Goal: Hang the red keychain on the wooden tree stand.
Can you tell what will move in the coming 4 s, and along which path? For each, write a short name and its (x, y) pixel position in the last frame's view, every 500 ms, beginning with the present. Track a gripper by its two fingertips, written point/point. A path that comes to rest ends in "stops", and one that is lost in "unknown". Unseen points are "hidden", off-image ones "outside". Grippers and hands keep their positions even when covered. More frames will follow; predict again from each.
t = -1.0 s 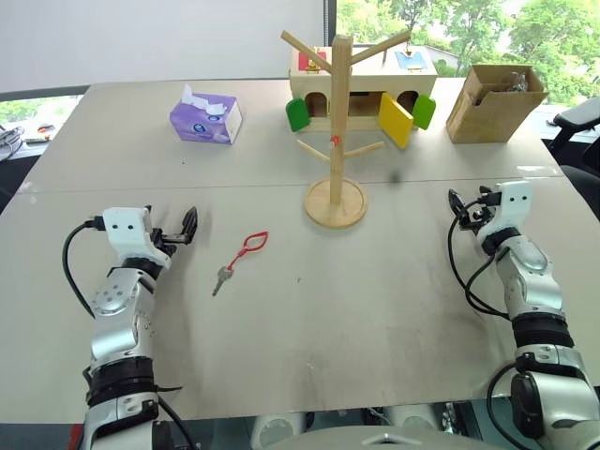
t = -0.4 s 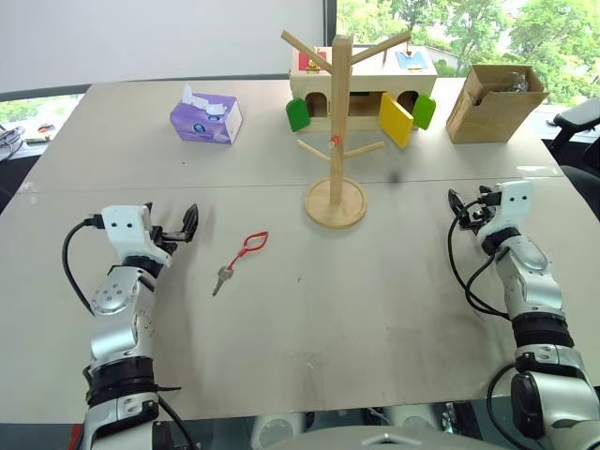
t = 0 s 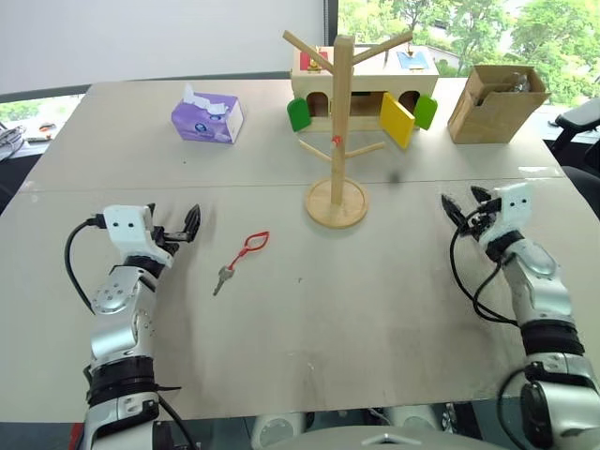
key with red keychain loop: (241, 260) (241, 260) (241, 260) (243, 258) (248, 255) (267, 227) (296, 184) (317, 168) (323, 168)
left gripper: (154, 203)/(198, 204) (185, 188)/(227, 195) (214, 219)/(253, 234) (231, 242)/(259, 254) (247, 247)/(255, 252) (268, 222)/(271, 225) (295, 180)/(300, 183) (316, 162)/(322, 166) (323, 161)/(329, 165)
right gripper: (442, 194)/(471, 187) (410, 303)/(414, 263) (408, 299)/(412, 259) (405, 290)/(411, 251) (406, 287)/(412, 247) (427, 256)/(436, 217) (462, 197)/(473, 156) (468, 188)/(480, 147) (467, 189)/(479, 149)

